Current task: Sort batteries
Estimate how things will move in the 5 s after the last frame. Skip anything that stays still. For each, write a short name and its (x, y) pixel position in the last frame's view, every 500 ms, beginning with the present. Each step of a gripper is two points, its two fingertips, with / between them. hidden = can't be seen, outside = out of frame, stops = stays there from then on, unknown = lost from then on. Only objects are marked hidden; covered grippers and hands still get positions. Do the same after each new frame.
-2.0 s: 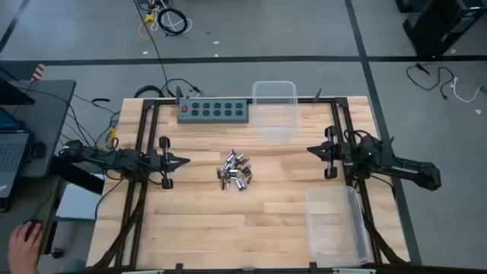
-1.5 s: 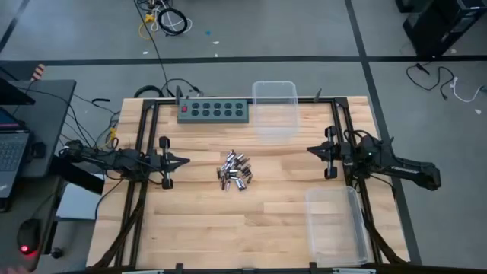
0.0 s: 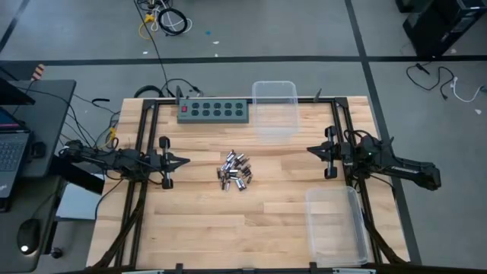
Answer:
robot's left gripper: (190, 161)/(190, 161) (190, 161)/(190, 161) (186, 158)/(186, 158) (178, 151)/(178, 152) (188, 159)/(188, 159) (208, 169)/(208, 169) (212, 165)/(212, 165) (217, 162)/(217, 162) (220, 176)/(220, 176) (221, 163)/(221, 163) (222, 164)/(223, 168)
robot's right gripper: (307, 150)/(307, 149) (307, 150)/(307, 149) (307, 149)/(307, 149) (308, 149)/(308, 149) (316, 146)/(316, 146) (314, 132)/(314, 132) (308, 126)/(308, 125) (311, 123)/(311, 123) (314, 121)/(314, 121) (309, 122)/(309, 122) (309, 122)/(309, 122)

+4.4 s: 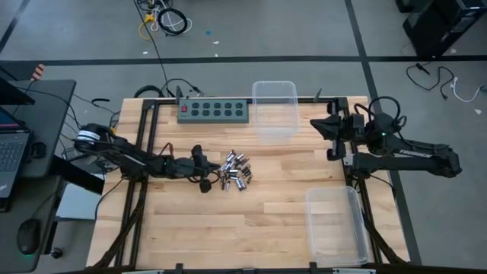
robot's right gripper: (310, 122)/(310, 122) (310, 122)/(310, 122) (309, 122)/(309, 122) (308, 122)/(308, 122) (308, 123)/(308, 123) (302, 124)/(302, 124) (301, 124)/(301, 124) (301, 124)/(301, 124) (297, 125)/(297, 125) stops

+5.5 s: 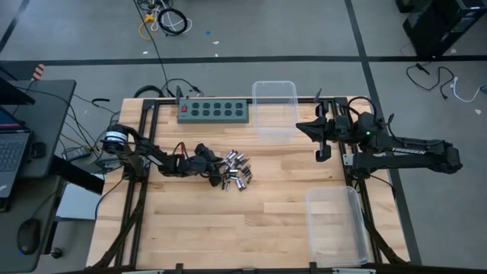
small silver battery: (225, 166) (225, 166) (225, 166) (225, 165) (225, 165) (225, 165) (225, 164) (226, 162) (226, 160) (229, 156) (245, 146)
robot's left gripper: (222, 160)/(224, 163) (224, 161)/(225, 163) (223, 161)/(225, 166) (221, 160)/(224, 166) (221, 163)/(223, 167) (222, 164)/(223, 165) (224, 164)/(224, 165) (222, 163)/(223, 164) (224, 159)/(225, 161) (226, 155)/(227, 157) (242, 147)/(242, 149)

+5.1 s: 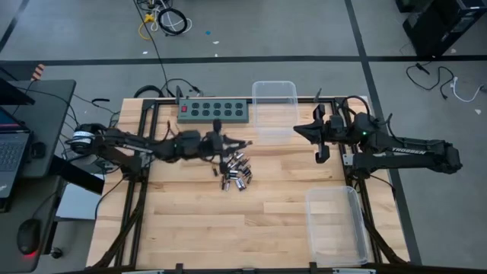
small silver battery: (248, 143) (255, 119) (269, 114) (270, 113) (270, 114) (269, 116) (269, 116) (269, 116) (269, 117) (270, 117) (273, 121)
robot's left gripper: (246, 141)/(246, 143) (251, 119)/(252, 121) (265, 114)/(266, 116) (267, 113)/(267, 114) (267, 113)/(267, 115) (265, 115)/(265, 117) (265, 115)/(265, 117) (265, 116)/(265, 117) (265, 117)/(266, 119) (266, 115)/(267, 117) (266, 112)/(267, 117)
robot's right gripper: (294, 129)/(294, 129) (295, 133)/(295, 133) (304, 131)/(304, 131) stops

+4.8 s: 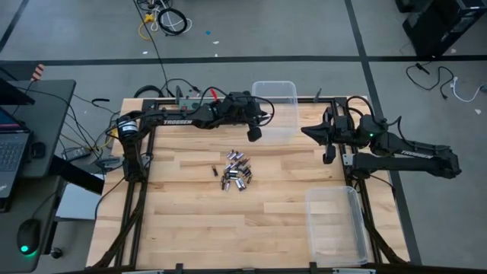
small silver battery: (270, 116) (279, 129) (284, 129) stops
robot's left gripper: (266, 113)/(267, 117) (268, 111)/(269, 116) (270, 119)/(271, 125) (232, 135)/(232, 139) (213, 160)/(213, 164) (222, 155)/(223, 158) (226, 151)/(227, 155) (230, 149)/(231, 152) (230, 152)/(231, 156) stops
robot's right gripper: (301, 130)/(301, 130) (301, 130)/(301, 130) (301, 129)/(301, 129) (300, 127)/(300, 127) (298, 123)/(298, 123) (295, 124)/(295, 124) stops

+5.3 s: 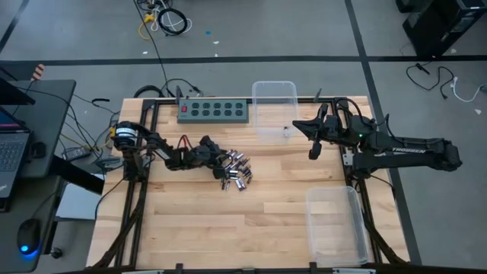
slim silver battery: (231, 154) (231, 154) (232, 147) (235, 138) (247, 130) (266, 120) (268, 120) (271, 126) (275, 129) stops
robot's left gripper: (226, 152)/(228, 156) (227, 153)/(228, 154) (229, 147)/(229, 148) (234, 140)/(234, 141) (252, 136)/(252, 137) (262, 119)/(262, 120) (262, 116)/(263, 119) (265, 115)/(266, 119) (268, 124)/(268, 129) (231, 149)/(231, 153) (217, 163)/(217, 167)

